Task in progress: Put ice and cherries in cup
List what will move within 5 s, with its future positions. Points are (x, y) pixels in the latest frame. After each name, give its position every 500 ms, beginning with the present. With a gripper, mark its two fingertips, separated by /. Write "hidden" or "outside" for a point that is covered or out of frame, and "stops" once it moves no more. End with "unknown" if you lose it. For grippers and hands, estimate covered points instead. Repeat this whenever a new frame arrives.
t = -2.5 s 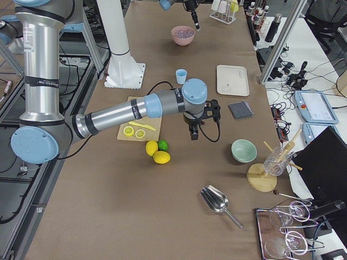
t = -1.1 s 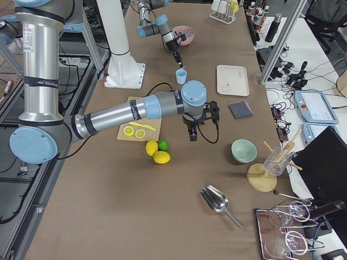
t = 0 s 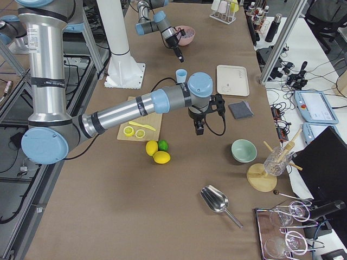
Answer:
robot's left gripper: (183, 62)/(183, 64) (193, 52)/(193, 55) (207, 36)/(207, 40) (211, 23)/(211, 27) (212, 21)/(212, 25) stops
robot's right gripper: (194, 115)/(198, 132) (198, 107)/(203, 122) (200, 100)/(204, 114) (204, 110)/(208, 123) (203, 117)/(206, 129) (202, 115)/(204, 127) (203, 117)/(204, 128) (204, 119)/(204, 128) (204, 122)/(204, 128) (204, 122)/(204, 127) (205, 122)/(205, 124)

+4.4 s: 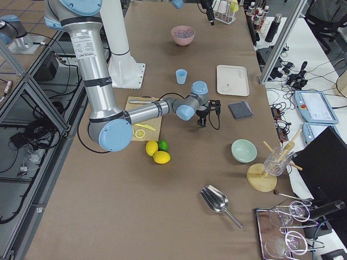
dark red cherries: (201, 122) (202, 119) (203, 111) (204, 89) (200, 74) (189, 71) (182, 68) hidden hidden hidden hidden
robot's left gripper: (213, 22)/(213, 27) (214, 22)/(214, 27) (215, 21)/(214, 26) (215, 21)/(214, 25) (215, 20)/(214, 25) (215, 19)/(214, 23) (216, 18)/(215, 23) (216, 19)/(215, 23) (216, 19)/(216, 23) (216, 18)/(216, 23) (218, 15)/(218, 20)
robot's right gripper: (204, 122)/(204, 127) (205, 123)/(205, 125) (208, 115)/(208, 117) (212, 91)/(212, 93) (200, 67)/(200, 69) (188, 64)/(188, 66) (184, 67)/(185, 69) (184, 71)/(184, 73) (183, 70)/(183, 74) (182, 65)/(183, 77) (191, 66)/(191, 79)

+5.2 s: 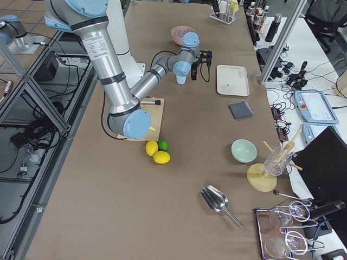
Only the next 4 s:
robot's left gripper: (219, 14)/(219, 18) (223, 9)/(223, 14) outside/(225, 5) outside outside/(200, 3) outside stops
robot's right gripper: (197, 68)/(196, 81) (204, 79)/(203, 92) (206, 98)/(207, 111) (203, 113)/(204, 128) (192, 139)/(193, 156) (189, 149)/(190, 168) (184, 155)/(185, 174) (179, 159)/(180, 179) (177, 161)/(178, 180)

